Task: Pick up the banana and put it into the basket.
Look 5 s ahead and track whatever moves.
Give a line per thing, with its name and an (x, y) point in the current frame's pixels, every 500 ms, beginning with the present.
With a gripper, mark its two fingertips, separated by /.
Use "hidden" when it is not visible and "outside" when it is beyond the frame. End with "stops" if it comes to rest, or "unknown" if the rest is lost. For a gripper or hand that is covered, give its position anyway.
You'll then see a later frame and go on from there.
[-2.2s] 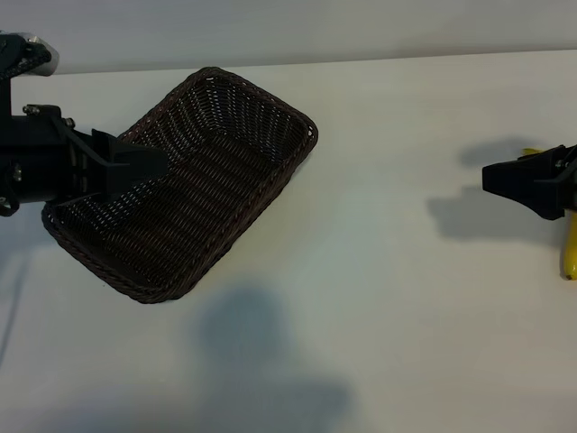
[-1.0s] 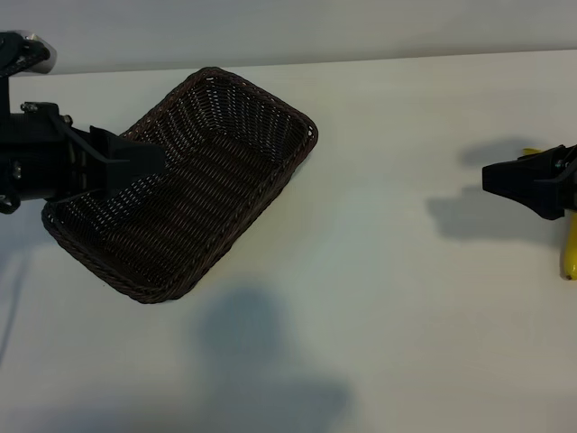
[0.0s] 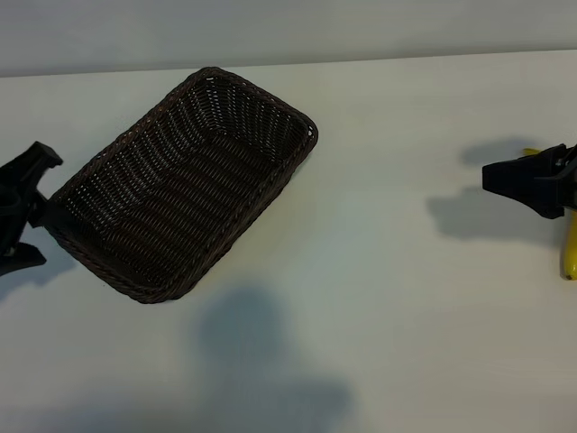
dark brown wicker basket: (181, 185) (181, 185) (181, 185) (182, 184) (188, 181) (188, 181) (187, 176) (187, 172) (218, 123) (252, 107) (274, 132)
robot's left gripper: (38, 253)/(67, 220) (59, 285)/(87, 251) (71, 280)/(97, 247) (86, 269)/(109, 236) (105, 274)/(127, 243) (109, 273)/(126, 249) (115, 266)/(123, 256) (111, 253)/(119, 243) (123, 199)/(132, 189) (139, 157)/(149, 151) (153, 158)/(163, 154)

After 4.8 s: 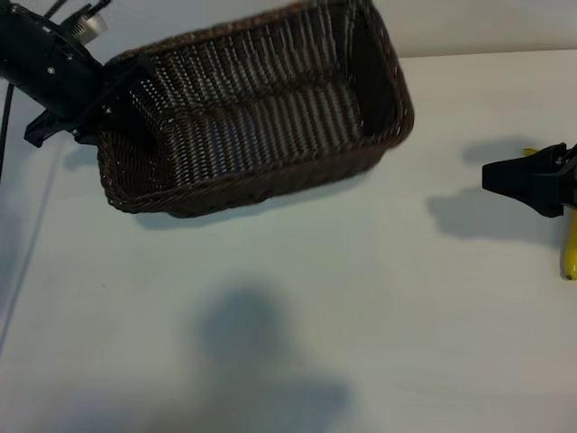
dark brown wicker basket: (259, 110) (293, 154) (316, 177) (322, 190) stops
robot's left gripper: (143, 149)/(152, 144) (189, 176)/(200, 173) (212, 192)/(223, 189) (218, 198)/(228, 196) (217, 198)/(232, 195) (209, 204)/(242, 197) (163, 166)/(200, 163) (33, 113)/(78, 122) outside outside outside

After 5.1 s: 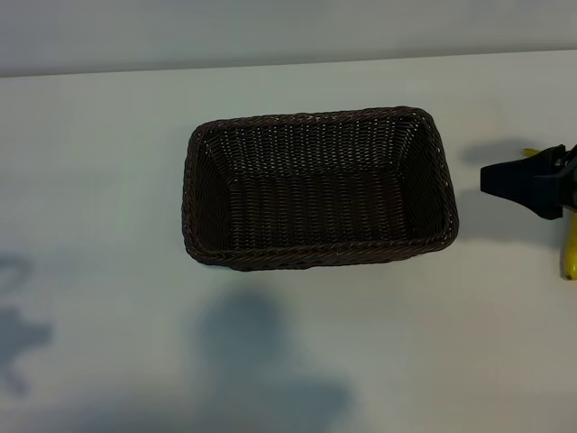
robot's right gripper: (488, 179)/(518, 174) (488, 179)/(518, 174) (489, 178)/(520, 172) (490, 177)/(521, 171) (500, 142)/(532, 139) (529, 114)/(566, 119) outside (570, 192)/outside (575, 187)/outside (571, 193)/outside (562, 211)/outside

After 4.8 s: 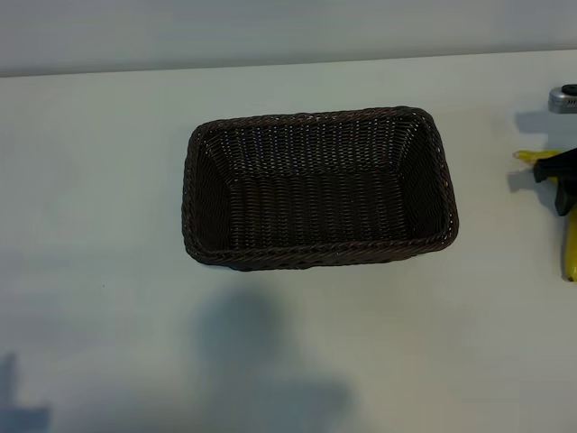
yellow banana: (568, 205) (567, 203) (575, 157) (566, 97) (454, 123) (370, 142) (340, 162) (311, 182) (308, 187) (308, 202) (308, 202)
robot's right gripper: (564, 208)/outside (566, 215)/outside outside (563, 114)/outside (448, 132)/(477, 121) (358, 149)/(376, 125) (314, 159)/(314, 126) (304, 191)/(305, 163) (302, 194)/(304, 163) (306, 188)/(314, 147) (359, 172)/(386, 141)

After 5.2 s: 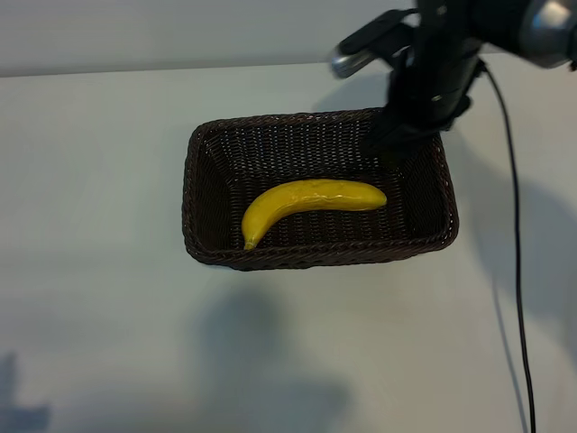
robot's right gripper: (388, 161)/(420, 136) (474, 125)/(515, 120) (527, 129)/(570, 128) (564, 158)/outside outside outside outside outside outside stops

